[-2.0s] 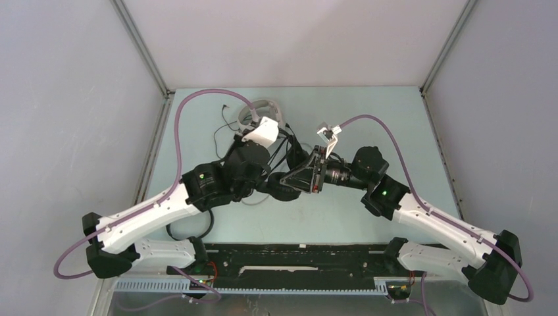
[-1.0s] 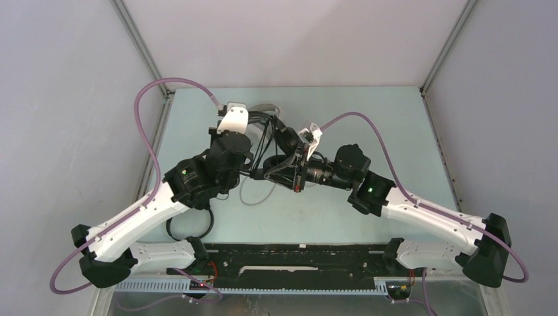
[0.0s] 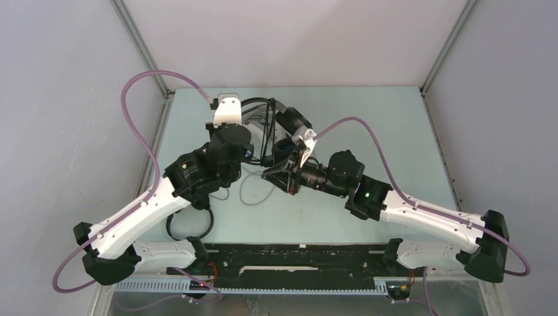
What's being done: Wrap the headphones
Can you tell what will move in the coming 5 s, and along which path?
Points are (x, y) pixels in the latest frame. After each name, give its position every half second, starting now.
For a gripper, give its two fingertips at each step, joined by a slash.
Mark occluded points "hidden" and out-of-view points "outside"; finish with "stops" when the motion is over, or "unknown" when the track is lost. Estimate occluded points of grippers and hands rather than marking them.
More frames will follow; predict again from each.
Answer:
robot's left gripper: (228, 125)/(228, 125) (232, 127)/(232, 127) (231, 126)/(231, 126) (234, 129)/(234, 129) (236, 131)/(236, 131) (242, 129)/(242, 129) (245, 119)/(245, 119) (239, 119)/(239, 119) (242, 125)/(242, 125) (242, 124)/(242, 124) (235, 117)/(235, 117)
robot's right gripper: (261, 175)/(263, 173) (265, 176)/(267, 173) (272, 181)/(275, 176) (267, 182)/(274, 169) (273, 171)/(281, 160) (271, 172)/(271, 171) (270, 173)/(270, 173) (289, 156)/(289, 156) (303, 154)/(303, 154) (307, 156)/(307, 156) (306, 160)/(306, 160)

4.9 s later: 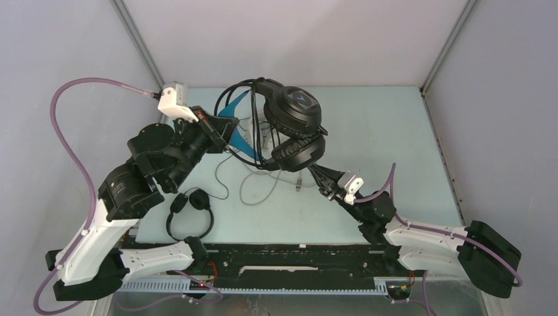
black and blue headphones: (276, 126) (273, 120) (271, 118) (285, 149) (290, 169) (289, 182) (289, 185) (290, 181) (288, 175) (282, 171) (276, 167)
robot's left gripper: (236, 118)/(236, 118) (231, 115)/(231, 115) (228, 112)/(228, 112) (246, 133)/(246, 133) (258, 139)/(258, 139) (268, 143)/(268, 143) (272, 145)/(272, 145) (276, 134)/(276, 134) (277, 131)/(277, 131) (274, 126)/(274, 126) (264, 124)/(264, 124)
robot's right gripper: (306, 159)/(306, 159) (307, 160)/(307, 160) (306, 160)/(306, 160) (315, 147)/(315, 147) (317, 150)/(317, 150) (320, 149)/(320, 149) (321, 166)/(321, 166) (324, 162)/(324, 162) (323, 166)/(323, 166) (318, 165)/(318, 165) (311, 161)/(311, 160)

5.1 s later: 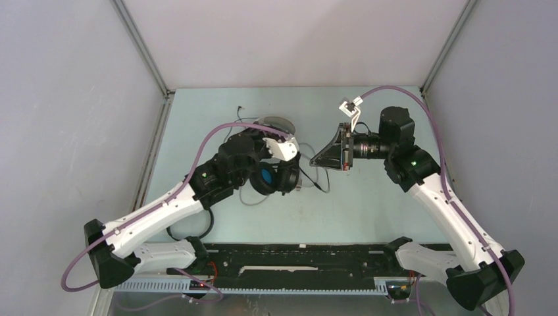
black and blue headphones: (275, 167) (274, 170) (277, 169) (288, 139) (296, 125) (291, 117) (288, 114) (288, 118) (288, 138) (287, 156) (286, 167)
robot's left gripper: (259, 125)/(259, 125) (252, 128)/(252, 128) (250, 128)/(250, 128) (250, 108)/(250, 108) (254, 101)/(254, 101) (255, 100)/(255, 100) (249, 94)/(249, 94) (260, 102)/(260, 102) (265, 115)/(265, 115) (254, 127)/(254, 127) (265, 142)/(265, 142)
robot's right gripper: (310, 161)/(311, 161) (313, 157)/(316, 152) (325, 174)/(335, 158) (315, 202)/(323, 180) (288, 204)/(296, 183) (284, 191)/(285, 190) (284, 188)/(284, 188) (291, 176)/(291, 176) (300, 163)/(300, 163) (324, 157)/(324, 157) (319, 159)/(319, 159)

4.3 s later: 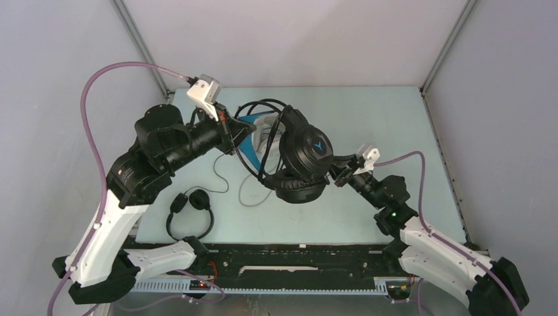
black and blue headphones: (288, 152) (287, 163) (286, 174) (285, 178) (286, 170) (285, 167) (285, 157) (291, 143) (292, 138) (294, 135) (297, 134)
robot's left gripper: (255, 125)/(255, 125) (260, 135)/(260, 135) (267, 138)/(267, 138) (267, 131)/(267, 131) (268, 123)/(268, 123) (261, 120)/(261, 120) (254, 125)/(254, 125) (255, 124)/(255, 124) (258, 129)/(258, 129) (259, 130)/(259, 130) (269, 135)/(269, 135)
robot's right gripper: (320, 154)/(320, 154) (321, 158)/(321, 158) (320, 168)/(320, 168) (316, 174)/(316, 174) (314, 173)/(314, 173) (306, 167)/(307, 167) (293, 158)/(293, 158) (289, 153)/(289, 153) (287, 151)/(288, 151) (285, 142)/(285, 142) (289, 140)/(290, 139)

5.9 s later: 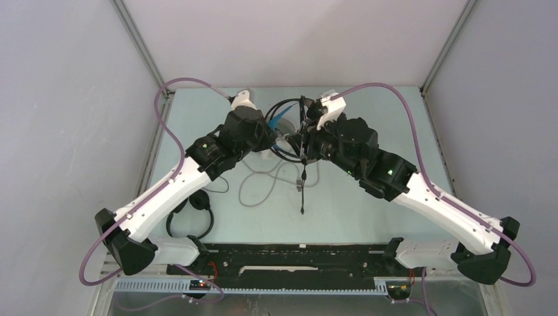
black and blue headphones: (302, 130) (306, 114) (305, 111) (306, 110) (307, 111) (308, 111) (308, 106) (306, 106) (298, 102) (290, 99) (283, 99)
robot's left gripper: (275, 134)/(275, 134) (279, 125)/(279, 125) (279, 118)/(279, 118) (274, 120)/(274, 120) (276, 119)/(276, 119) (279, 121)/(279, 121) (278, 116)/(278, 116) (278, 116)/(278, 116) (269, 110)/(269, 110) (255, 104)/(255, 104) (249, 107)/(249, 107)
robot's right gripper: (287, 136)/(297, 131) (301, 139)/(309, 134) (307, 152)/(317, 144) (312, 181)/(324, 166) (296, 187)/(310, 167) (276, 185)/(289, 166) (278, 197)/(286, 185) (275, 190)/(283, 179) (289, 189)/(289, 189) (297, 189)/(297, 189) (306, 183)/(306, 183)

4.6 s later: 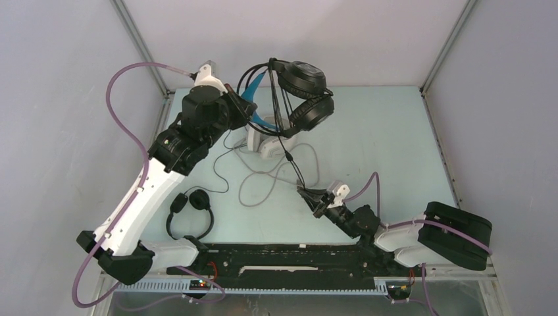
black and blue headphones: (289, 98) (284, 104) (295, 138) (291, 180) (290, 187) (294, 183) (300, 182) (315, 185) (338, 192) (346, 194) (344, 189)
robot's left gripper: (254, 105)/(254, 105) (247, 108)/(247, 108) (267, 126)/(267, 126) (276, 149)/(276, 149) (278, 147)/(278, 147) (282, 141)/(282, 141) (284, 139)/(284, 139) (299, 144)/(299, 144) (328, 155)/(328, 155) (338, 159)/(340, 165) (341, 156)/(347, 172)
robot's right gripper: (299, 188)/(299, 188) (307, 182)/(307, 182) (320, 163)/(320, 163) (326, 171)/(326, 171) (329, 176)/(329, 176) (328, 175)/(328, 175) (329, 170)/(329, 170) (343, 171)/(343, 171) (366, 182)/(367, 182) (375, 184)/(376, 185) (378, 181)/(379, 183)

